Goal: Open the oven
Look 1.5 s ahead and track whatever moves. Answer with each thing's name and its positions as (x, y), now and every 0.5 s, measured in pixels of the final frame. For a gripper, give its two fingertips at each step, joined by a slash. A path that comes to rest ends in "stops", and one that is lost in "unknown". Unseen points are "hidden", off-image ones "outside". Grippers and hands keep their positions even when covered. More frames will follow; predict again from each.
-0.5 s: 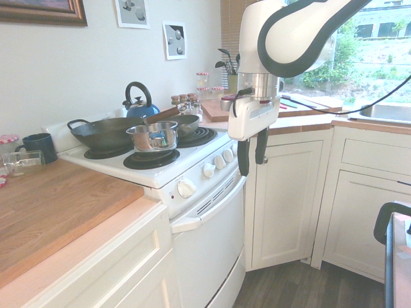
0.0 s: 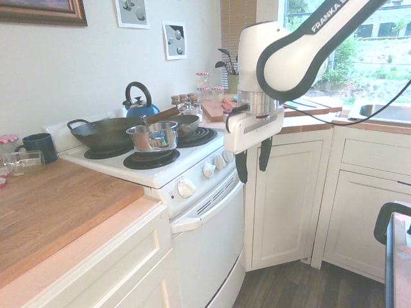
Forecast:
white oven door: (209, 239) (209, 239) (210, 240) (219, 248)
robot gripper: (244, 184)/(263, 171) (220, 198)/(238, 188) (213, 204)/(230, 194) (241, 225)/(252, 212)

